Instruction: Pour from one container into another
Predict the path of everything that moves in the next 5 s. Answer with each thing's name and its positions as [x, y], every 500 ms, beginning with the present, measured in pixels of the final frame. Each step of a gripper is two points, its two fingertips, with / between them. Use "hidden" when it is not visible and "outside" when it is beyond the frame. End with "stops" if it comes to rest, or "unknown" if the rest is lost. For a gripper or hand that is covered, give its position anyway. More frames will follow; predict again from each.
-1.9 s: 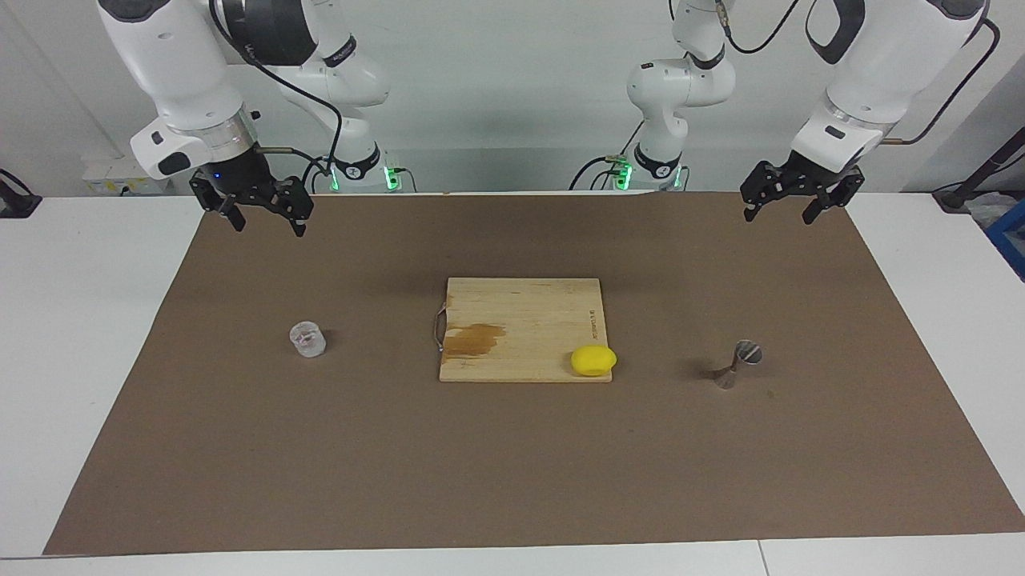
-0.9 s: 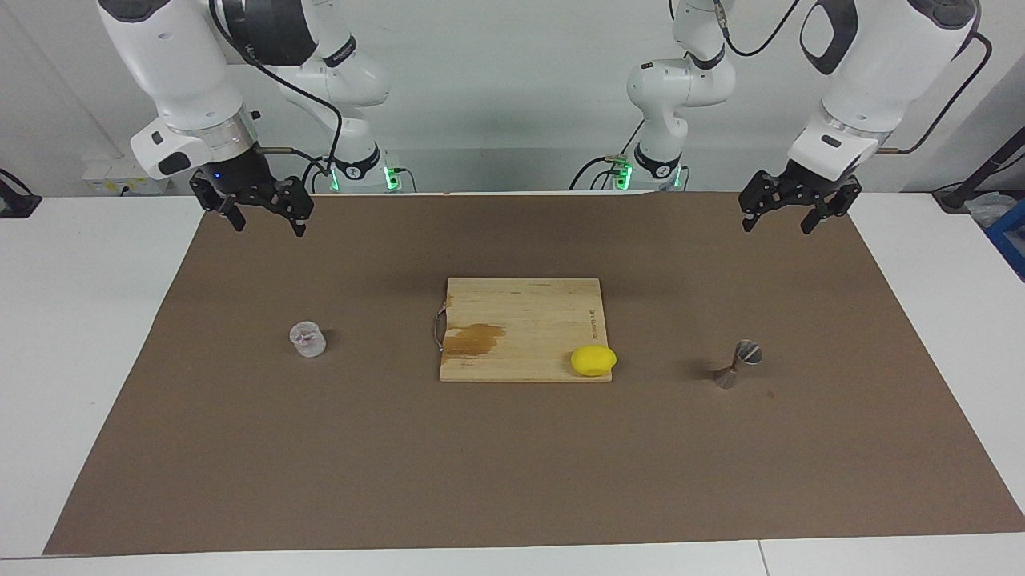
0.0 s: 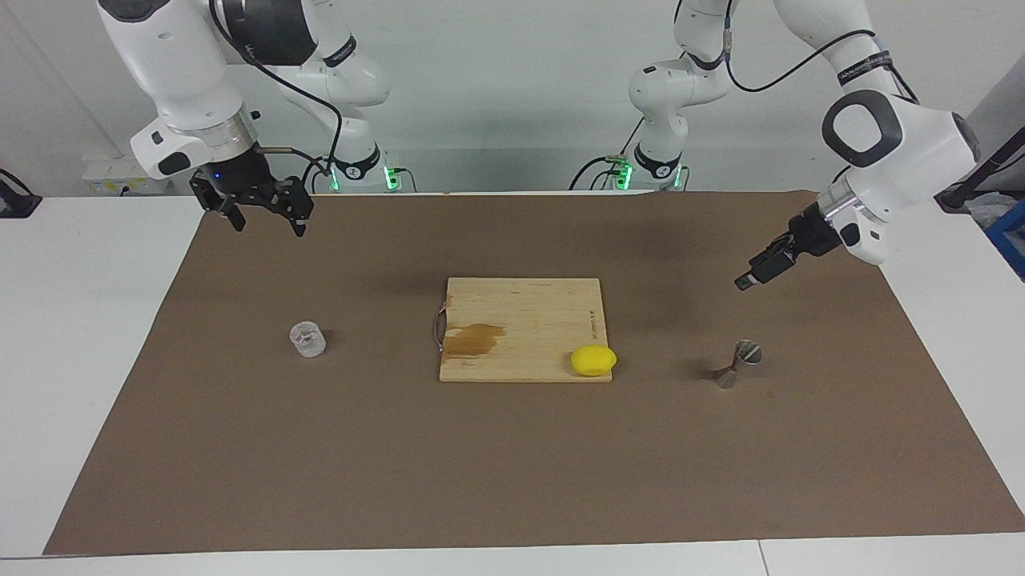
metal jigger: [738, 363] [738, 363] [738, 363] [738, 363] [738, 363] [737, 365] [719, 365] [633, 347] [537, 322] [483, 309] [479, 316]
robot's left gripper: [741, 286]/[753, 267] [760, 324]/[731, 291] [769, 353]/[732, 319] [775, 363]/[735, 330] [770, 368]/[729, 336] [761, 368]/[732, 345] [747, 366]/[726, 348] [655, 351]/[638, 328] [526, 322]/[513, 300] [485, 311]/[474, 291] [480, 321]/[469, 300]

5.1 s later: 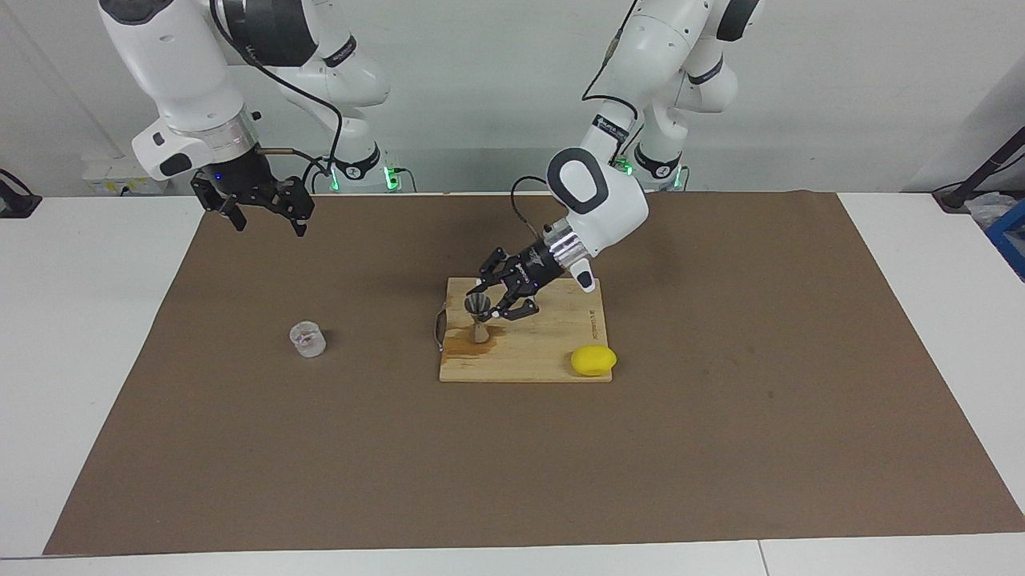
robot's left gripper: [480, 321]/[469, 300] [479, 322]/[469, 301] [480, 323]/[469, 303] [491, 330]/[471, 292] [503, 321]/[480, 283] [555, 328]/[534, 296] [649, 355]/[632, 326] [719, 346]/[728, 318] [721, 292]/[766, 285] [739, 220]/[791, 219] [743, 213]/[796, 212]
robot's right gripper: [244, 226]/[300, 232] [245, 226]/[300, 231] [244, 226]/[300, 231] [248, 226]/[297, 239] [256, 237]/[288, 261] [253, 261]/[262, 294] [259, 292]/[252, 333] [276, 301]/[266, 342] [285, 319]/[275, 358] [304, 324]/[295, 362] [318, 327]/[310, 364]

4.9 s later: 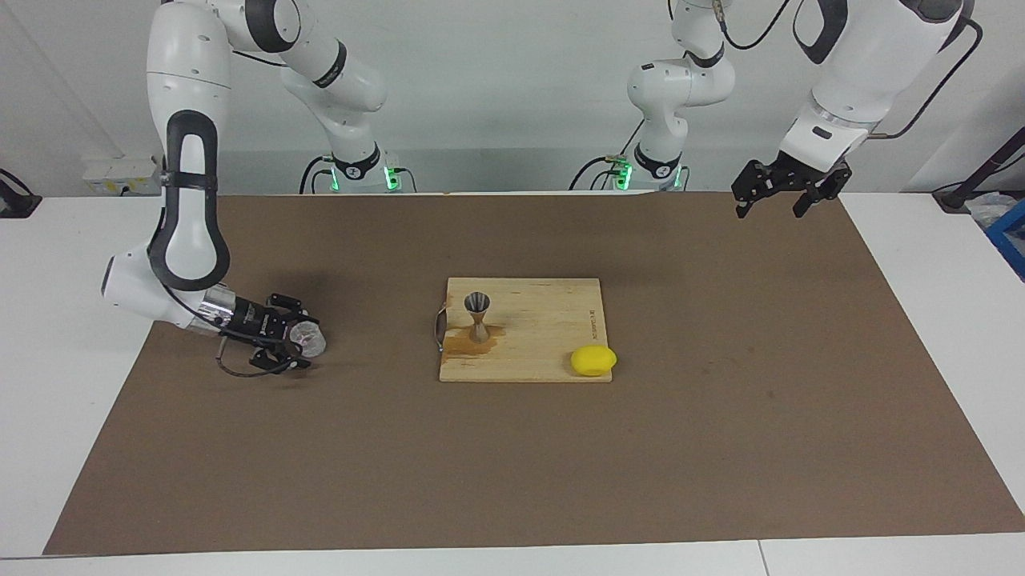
small clear glass: [307, 339] [310, 339] [334, 334] [365, 329] [405, 323] [432, 319] [452, 314] stops
robot's right gripper: [317, 326]/[310, 364] [321, 336]/[317, 357] [331, 332]/[326, 354] [380, 327]/[375, 350] [415, 321]/[413, 344] [436, 318]/[435, 340] [449, 313]/[449, 335] [451, 312]/[452, 334] stops

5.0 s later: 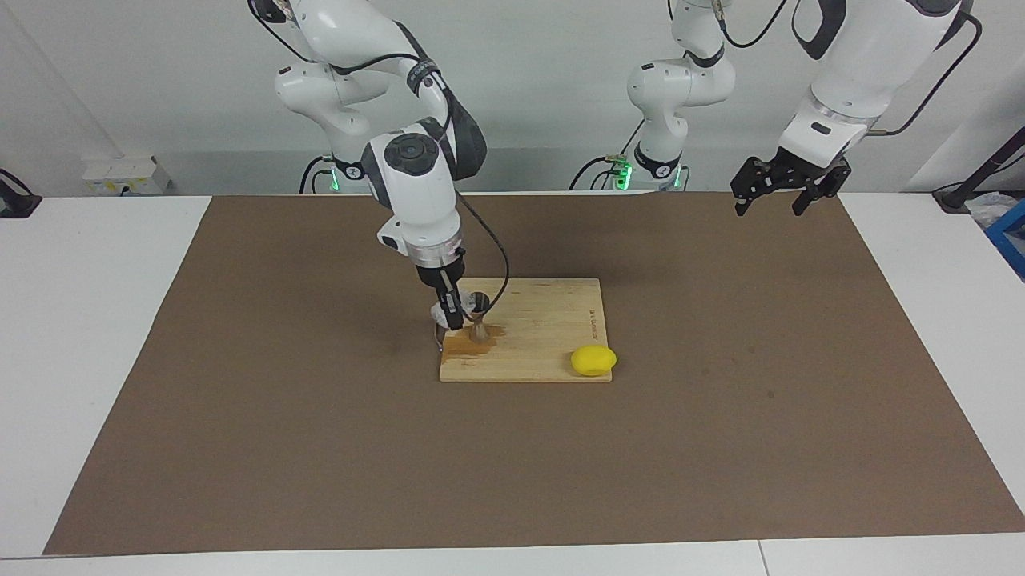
small clear glass: [453, 310] [450, 310] [449, 310] [453, 307] [452, 307] [454, 306] [457, 305] [442, 308] [399, 320] [352, 323] [332, 327]
robot's right gripper: [451, 308]/[456, 327] [447, 308]/[453, 327] [446, 307]/[452, 326] [453, 304]/[460, 322] [449, 305]/[456, 324] [449, 305]/[454, 325] [455, 303]/[459, 323] [446, 307]/[446, 329] [409, 319]/[405, 341] [365, 318]/[360, 340] [342, 323]/[338, 344]

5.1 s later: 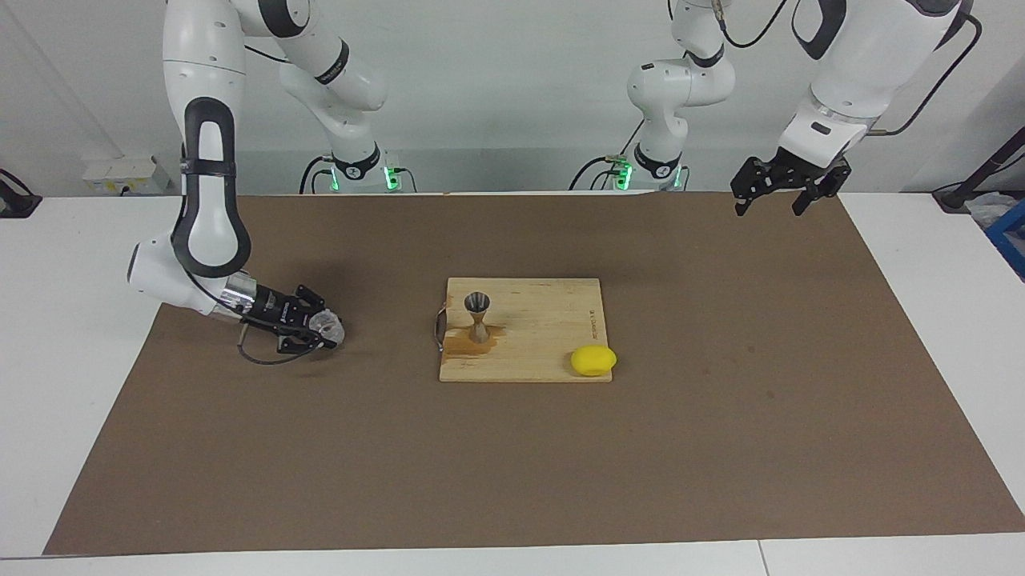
robot's right gripper: [340, 325]/[336, 345] [336, 323]/[332, 345] [320, 312]/[310, 350] [287, 300]/[283, 336] [278, 281]/[295, 306] [308, 276]/[348, 289] [287, 261]/[335, 272] [269, 232]/[320, 243] [267, 224]/[318, 237] [263, 228]/[318, 233] [258, 223]/[315, 225]

